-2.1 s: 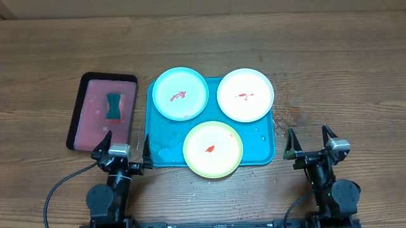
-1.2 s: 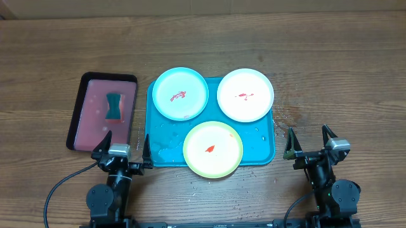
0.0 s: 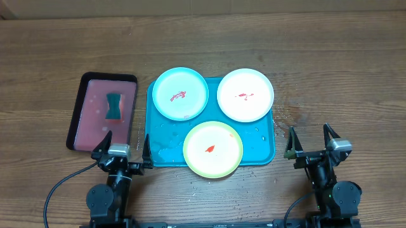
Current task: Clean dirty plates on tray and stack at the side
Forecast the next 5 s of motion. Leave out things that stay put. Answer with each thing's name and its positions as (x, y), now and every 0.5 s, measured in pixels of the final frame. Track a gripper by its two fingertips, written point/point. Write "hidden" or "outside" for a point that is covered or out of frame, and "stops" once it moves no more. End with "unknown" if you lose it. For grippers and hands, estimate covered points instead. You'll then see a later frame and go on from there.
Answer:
robot's left gripper: (113, 132)/(147, 135) (104, 134)/(139, 133) (101, 127)/(136, 125) (106, 127)/(141, 126) (97, 106)/(130, 102) (98, 107)/(125, 102) (105, 109)/(127, 104) (108, 108)/(125, 105) (107, 105)/(119, 103) (113, 105)/(117, 105) (114, 108)/(114, 108)
robot's right gripper: (292, 127)/(325, 124) (292, 126)/(324, 125) (289, 114)/(321, 116) (276, 106)/(306, 107) (245, 126)/(273, 122) (232, 139)/(259, 135) (237, 143)/(255, 142) (236, 139)/(252, 139) stops

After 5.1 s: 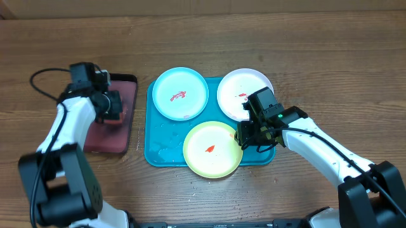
green and pink sponge: (114, 110) (106, 106) (100, 104) (97, 97) (106, 94) (163, 106) (209, 117) (212, 125) (215, 133) (217, 139) (218, 139)
robot's left gripper: (113, 105)/(113, 105) (102, 106)/(103, 106) (97, 102)/(98, 102) (90, 85)/(90, 85) (99, 95)/(99, 95) (144, 101)/(144, 101) (214, 118)/(214, 118) (218, 138)/(218, 138) (221, 137)/(221, 137) (212, 133)/(212, 133) (218, 137)/(218, 137)
robot's right gripper: (237, 139)/(251, 138) (237, 139)/(251, 138) (237, 139)/(251, 138) (237, 138)/(250, 137) (238, 140)/(251, 140) (243, 148)/(248, 148) stops

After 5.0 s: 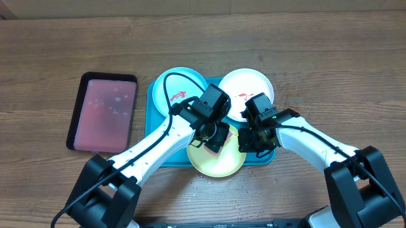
yellow plate: (216, 149) (216, 149) (216, 149) (214, 146) (215, 146) (219, 135) (223, 122) (222, 110) (211, 101) (199, 92) (223, 85)
green and pink sponge: (218, 139) (210, 150) (210, 149) (207, 140) (205, 125) (178, 116) (144, 108) (125, 107) (120, 106) (117, 104) (119, 108)
robot's left gripper: (218, 137)/(218, 137) (212, 150)/(212, 150) (213, 146)/(213, 146) (208, 138)/(208, 138) (206, 119)/(206, 119) (169, 102)/(169, 102) (142, 101)/(142, 101) (123, 102)/(123, 102) (121, 104)/(121, 104) (118, 100)/(119, 100) (120, 108)/(124, 107)
robot's right gripper: (244, 148)/(246, 148) (244, 148)/(246, 148) (244, 148)/(245, 148) (243, 148)/(244, 148) (242, 149)/(249, 148) (243, 148)/(243, 148) (251, 123)/(251, 123) (250, 102)/(250, 102) (252, 97)/(252, 97) (227, 94)/(227, 94) (230, 91)/(230, 91)

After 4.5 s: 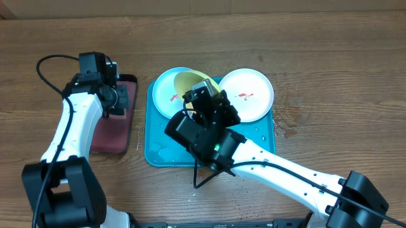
yellow plate: (199, 92) (223, 85) (247, 78) (276, 77) (311, 83) (306, 92) (305, 94) (305, 97) (304, 103) (304, 108) (304, 108)
green and pink sponge: (117, 104) (119, 108) (120, 112) (121, 113) (124, 111) (125, 114) (124, 114) stops
robot's left gripper: (118, 100)/(119, 100) (120, 108)/(124, 107) (113, 103)/(130, 103) (115, 103)/(131, 103) (124, 102)/(125, 102) (115, 119)/(135, 118) (126, 122)/(127, 122) (113, 117)/(129, 116) (114, 117)/(132, 115) (114, 114)/(132, 111) (114, 109)/(131, 107)
robot's right gripper: (227, 94)/(227, 94) (230, 91)/(230, 91) (253, 84)/(253, 84) (318, 91)/(318, 91) (336, 103)/(337, 103) (331, 110)/(332, 110) (331, 112)/(331, 112) (332, 113)/(332, 113) (333, 120)/(333, 120) (318, 109)/(334, 120) (270, 74)/(290, 76)

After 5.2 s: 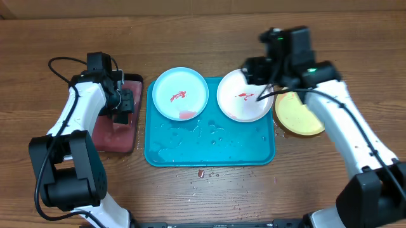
light blue plate: (180, 94) (180, 94) (180, 94) (176, 95) (179, 107) (181, 113) stops
green and pink sponge: (121, 115) (121, 115) (121, 115) (121, 115) (121, 115) (121, 115) (121, 115) (122, 115) (121, 118) (114, 107) (106, 104)
robot's left gripper: (114, 109)/(131, 107) (115, 108)/(132, 106) (116, 108)/(133, 106) (116, 108)/(133, 106) (116, 108)/(133, 106) (117, 112)/(134, 109) (122, 110)/(130, 109) (127, 112)/(127, 112) (124, 118)/(124, 118) (113, 103)/(113, 103) (103, 101)/(103, 101)
robot's right gripper: (239, 71)/(259, 67) (215, 71)/(233, 67) (204, 91)/(218, 88) (200, 100)/(207, 99) (210, 110)/(211, 110) stops

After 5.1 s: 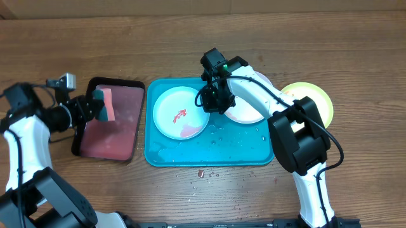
green and pink sponge: (104, 104) (100, 108) (105, 106) (163, 107) (170, 107) (177, 106) (185, 106) (177, 112) (156, 106) (136, 105) (127, 111)
robot's left gripper: (103, 104)/(103, 104) (98, 106)/(98, 106) (105, 104)/(105, 104) (162, 104)/(162, 104) (182, 112)/(182, 112) (168, 112)/(169, 112) (186, 103)/(186, 103) (180, 110)/(180, 110) (158, 94)/(158, 94) (126, 98)/(127, 98) (128, 112)/(131, 112)

